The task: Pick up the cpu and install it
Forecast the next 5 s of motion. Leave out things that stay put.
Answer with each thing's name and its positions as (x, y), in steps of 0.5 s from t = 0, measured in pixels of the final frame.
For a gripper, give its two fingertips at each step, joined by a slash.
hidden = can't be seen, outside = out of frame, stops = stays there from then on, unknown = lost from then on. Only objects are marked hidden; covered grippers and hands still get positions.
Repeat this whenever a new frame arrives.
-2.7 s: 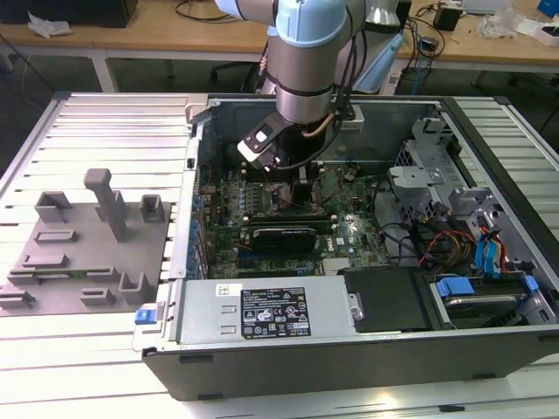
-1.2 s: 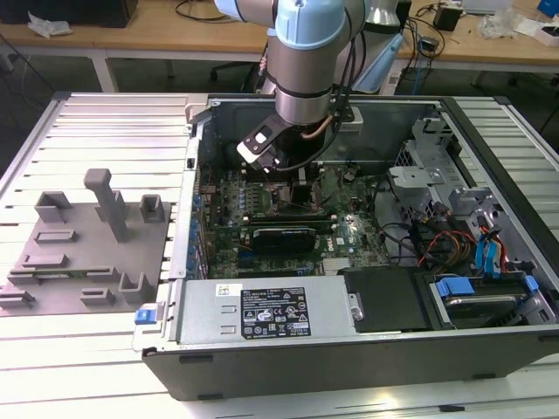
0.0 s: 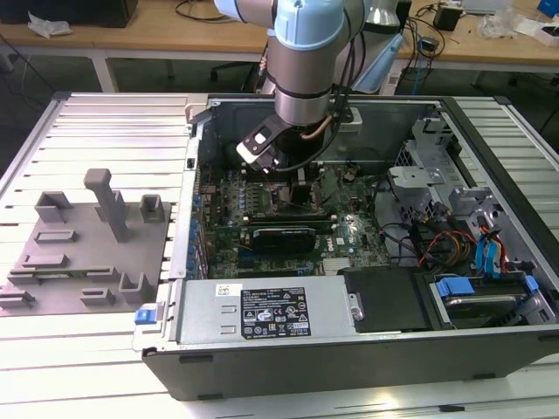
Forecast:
gripper: (295, 208)/(293, 190) (295, 209)/(292, 191) (295, 209)/(293, 190) (295, 210)/(292, 189) (295, 208)/(293, 187) (296, 205)/(293, 184) (296, 205)/(293, 184) (295, 202)/(293, 189) (294, 197)/(294, 194) stops

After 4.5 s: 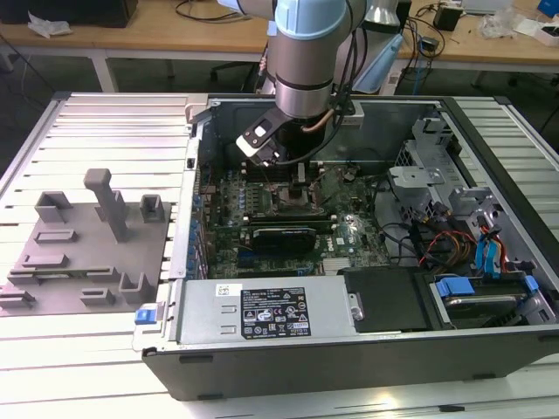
gripper: (294, 196)/(294, 195) (294, 196)/(294, 196) (294, 197)/(294, 197) (294, 198)/(294, 197) (294, 198)/(294, 198) (294, 198)/(294, 198) (294, 197)/(294, 196) (295, 193)/(295, 193) (296, 186)/(296, 185) (297, 178)/(297, 177) (297, 177)/(297, 177)

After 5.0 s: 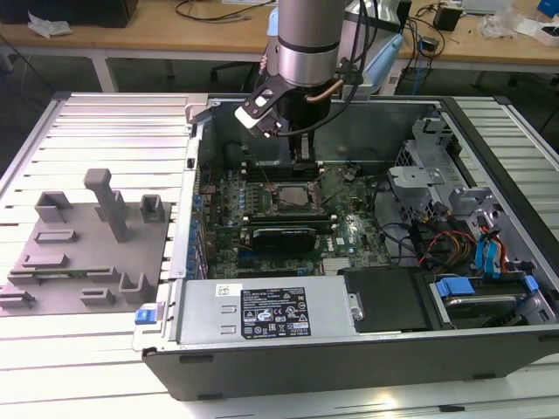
gripper: (297, 177)/(297, 177) (297, 177)/(297, 177) (297, 177)/(297, 176) (297, 174)/(297, 174) (298, 169)/(298, 169) (298, 167)/(298, 167) (302, 167)/(302, 167) (309, 167)/(309, 167) (317, 167)/(317, 167) (324, 167)/(324, 167) (330, 167)/(330, 167)

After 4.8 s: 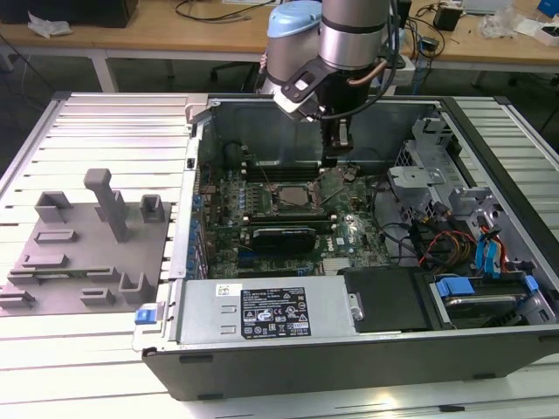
gripper: (328, 167)/(328, 167) (335, 167)/(335, 167) (343, 167)/(343, 167) (347, 167)/(347, 167) (347, 167)/(347, 167) (348, 168)/(348, 167) (350, 170)/(350, 169) (353, 173)/(353, 173) (351, 179)/(351, 179) stops

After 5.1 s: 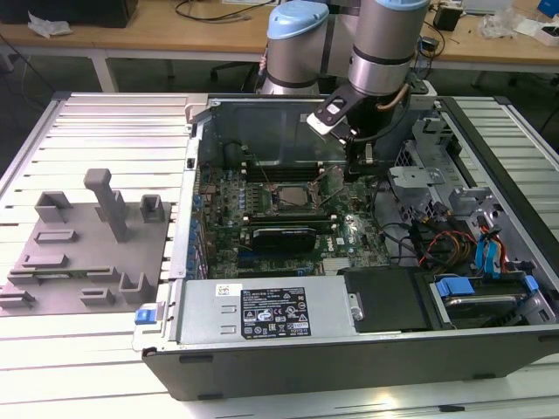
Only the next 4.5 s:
metal CPU socket cover: (329, 184) (329, 184) (328, 183) (328, 183) (324, 182) (319, 181) (314, 180) (307, 186) (300, 192) (295, 196)
gripper: (349, 181)/(349, 180) (349, 180)/(349, 180) (346, 180)/(346, 180) (343, 180)/(343, 179) (337, 180)/(337, 179) (330, 179)/(329, 179) (323, 179)/(323, 179) (314, 179)/(314, 179) (312, 179)/(312, 179) (309, 179)/(309, 179)

